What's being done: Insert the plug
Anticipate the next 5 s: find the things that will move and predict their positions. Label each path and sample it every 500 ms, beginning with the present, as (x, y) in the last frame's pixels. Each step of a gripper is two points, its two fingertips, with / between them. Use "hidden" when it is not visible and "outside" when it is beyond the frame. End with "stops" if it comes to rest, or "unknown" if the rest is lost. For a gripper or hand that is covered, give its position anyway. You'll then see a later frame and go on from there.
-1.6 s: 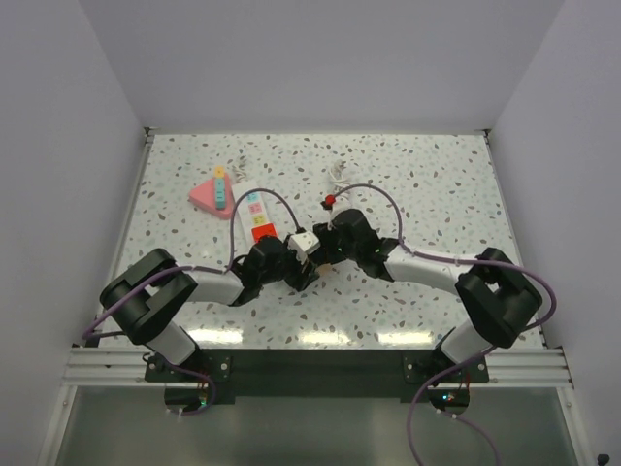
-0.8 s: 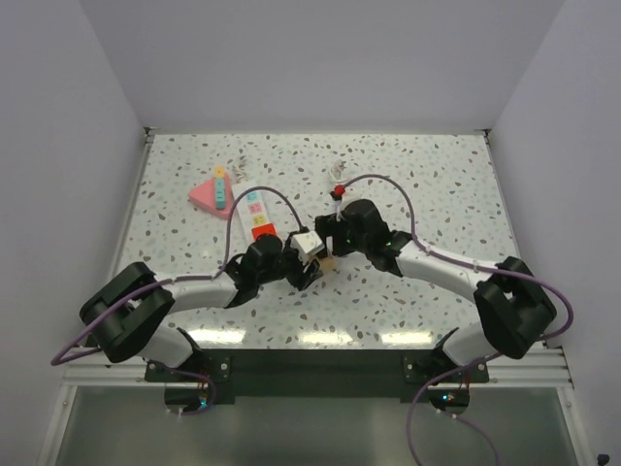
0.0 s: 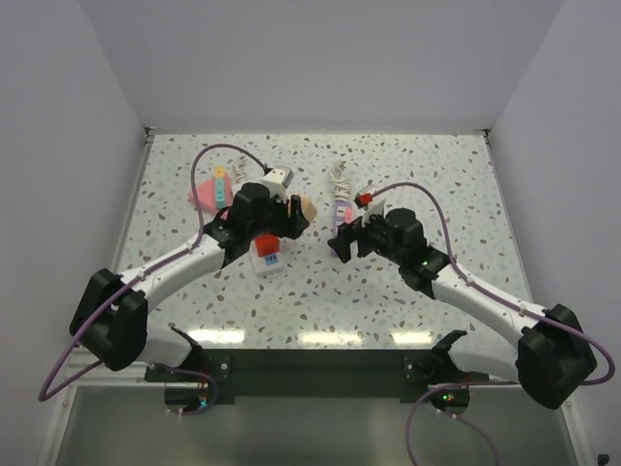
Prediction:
beige cube plug: (305, 210) (302, 213) (284, 206) (276, 208) (288, 217) (311, 239) (319, 256) (320, 260) (326, 247) (330, 236) (332, 235)
robot's left gripper: (288, 216)/(307, 222) (284, 223)/(303, 230) (268, 214)/(288, 219) (256, 212)/(277, 214) (272, 221)/(290, 231) (311, 230)/(314, 254) (316, 248)/(312, 273) (320, 252)/(315, 276) (320, 231)/(323, 266) (313, 233)/(327, 254) (322, 231)/(335, 247)
robot's right gripper: (328, 241)/(352, 225) (318, 230)/(340, 210) (317, 224)/(341, 204) (312, 226)/(335, 208) (316, 223)/(341, 209) (326, 256)/(344, 232) (329, 273)/(339, 239) (323, 278)/(329, 247) (324, 263)/(333, 241) (327, 250)/(340, 231) (326, 250)/(340, 231)

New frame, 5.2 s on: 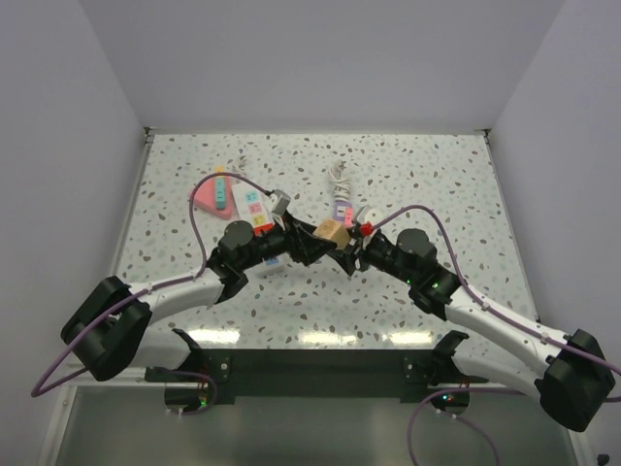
beige cube plug: (332, 235) (330, 237) (315, 244) (311, 263) (312, 271) (313, 264) (314, 249) (321, 226) (324, 226) stops
robot's left gripper: (325, 232)/(336, 244) (324, 232)/(335, 246) (308, 234)/(317, 253) (305, 254)/(310, 278) (308, 261)/(310, 287) (309, 260)/(311, 286) (307, 253)/(312, 278) (275, 232)/(301, 249) (249, 236)/(283, 235) (247, 238)/(280, 235) (251, 238)/(273, 236)
robot's right gripper: (327, 250)/(341, 231) (327, 254)/(341, 235) (321, 264)/(328, 231) (324, 277)/(319, 241) (322, 281)/(316, 246) (319, 285)/(309, 252) (313, 275)/(308, 252) (320, 233)/(326, 213) (322, 234)/(328, 215) stops

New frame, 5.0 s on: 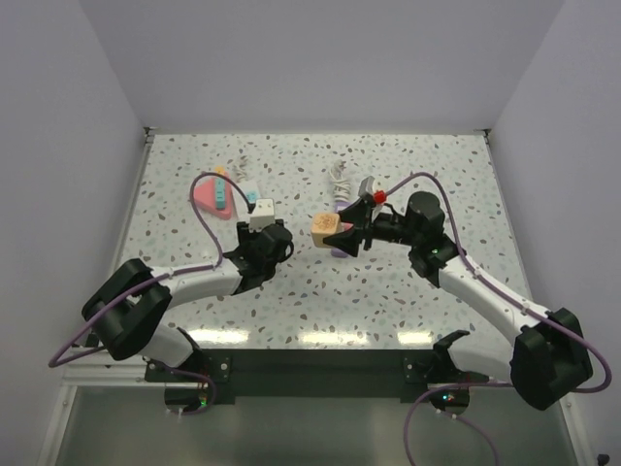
beige cube plug: (326, 229) (333, 229) (335, 235) (336, 235) (332, 236) (330, 232) (344, 215) (363, 210) (371, 215) (371, 219) (374, 226)
white power strip: (258, 227) (265, 225) (313, 238) (322, 249) (319, 249) (311, 249) (306, 252) (303, 254) (300, 254) (313, 265) (315, 282)
red cube plug: hidden hidden (305, 253) (313, 262) (309, 263) (304, 265) hidden (295, 268) (294, 267) (303, 278) (297, 294)
purple power strip: (342, 229) (342, 229) (351, 233) (366, 247) (368, 249) (371, 249) (373, 249) (373, 249) (373, 249) (373, 251) (378, 263)
pink plug adapter: (348, 220) (348, 220) (352, 219) hidden hidden (380, 236) (380, 239) (380, 242) (380, 243) (381, 244) (386, 256)
robot's left gripper: (251, 238)/(273, 236) (260, 234)/(283, 236) (300, 251)/(317, 265) (302, 261)/(321, 274) (299, 263)/(318, 273) (295, 265)/(316, 273) (275, 263)/(307, 273) (289, 222)/(320, 232) (292, 219)/(321, 229) (318, 230)/(341, 247) (332, 249)/(349, 272)
robot's right gripper: (324, 238)/(331, 218) (329, 237)/(339, 219) (331, 244)/(343, 228) (331, 243)/(345, 229) (326, 242)/(339, 229) (322, 238)/(335, 225) (333, 221)/(349, 210) (356, 216)/(375, 206) (363, 222)/(382, 211) (361, 226)/(380, 215) (363, 231)/(382, 220)

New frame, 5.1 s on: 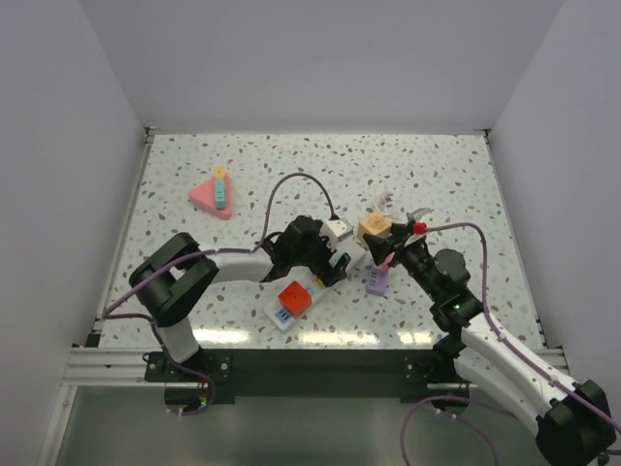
beige cube plug: (375, 228) (365, 238) (344, 252) (327, 259) (323, 260) (319, 265) (319, 268) (323, 270) (320, 270) (322, 274) (320, 276)
robot's left gripper: (329, 251)/(346, 274) (299, 233)/(325, 254) (268, 265)/(297, 275) (273, 274)/(302, 285) (276, 279)/(304, 291) (279, 281)/(307, 293) (280, 282)/(308, 293) (283, 283)/(310, 295) (284, 283)/(311, 294) (282, 281)/(311, 292) (275, 277)/(305, 286)
robot's right gripper: (365, 233)/(384, 223) (358, 244)/(376, 233) (331, 261)/(345, 248) (320, 266)/(335, 253) (315, 266)/(330, 253) (313, 271)/(328, 258) (311, 273)/(326, 261) (316, 277)/(332, 265) (311, 278)/(327, 266) (314, 284)/(330, 270) (312, 286)/(328, 273)

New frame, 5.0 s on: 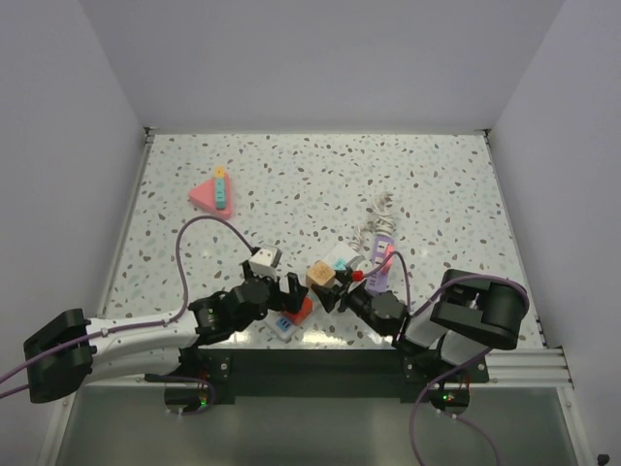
beige cube plug: (320, 276) (320, 276) (321, 277) (319, 279) (309, 284) (303, 291) (296, 303) (288, 310) (284, 308) (288, 281) (299, 243)
white power strip: (313, 291) (312, 291) (312, 290) (309, 292) (300, 298) (294, 302) (287, 309) (282, 312) (281, 313) (286, 289) (301, 252)
red cube plug: (297, 308) (296, 307) (294, 308) (292, 309) (281, 315) (272, 317) (262, 321) (256, 322) (253, 322) (255, 293) (269, 249)
purple power strip: (380, 265) (380, 265) (380, 265) (380, 267) (381, 272) (382, 273) (382, 273) (382, 273) (382, 273) (393, 269) (420, 256)
pink plug adapter: (388, 258) (388, 258) (388, 258) (388, 260) (390, 264) (390, 265) (390, 265) (390, 265) (390, 265) (400, 261) (429, 245)
robot's left gripper: (276, 278)/(306, 287) (271, 266)/(303, 274) (284, 262)/(313, 271) (285, 268)/(313, 277) (284, 275)/(309, 283) (281, 273)/(305, 277) (276, 271)/(301, 273) (275, 275)/(301, 278) (267, 273)/(296, 275) (239, 241)/(271, 238) (225, 232)/(258, 228)
robot's right gripper: (312, 286)/(328, 273) (310, 287)/(326, 274) (310, 287)/(326, 274) (309, 290)/(326, 277) (298, 298)/(315, 285) (290, 300)/(309, 288) (284, 313)/(304, 303) (277, 321)/(298, 311) (276, 323)/(297, 313) (280, 300)/(301, 291) (292, 251)/(313, 247)

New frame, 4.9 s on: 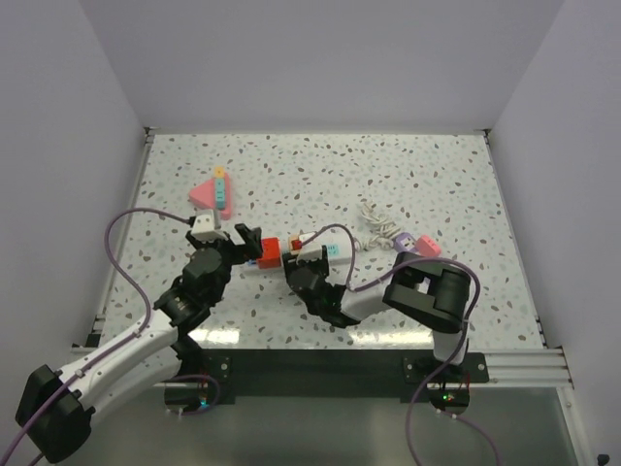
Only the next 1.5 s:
beige cube plug: (299, 246) (302, 230) (307, 243) (308, 246)
white power strip: (301, 255) (303, 236) (304, 253) (305, 252)
red cube plug: (269, 252) (273, 232) (276, 254) (277, 254)
robot's right gripper: (291, 258)/(312, 253) (294, 239)/(314, 234) (300, 252)/(331, 237) (356, 245)/(392, 239)

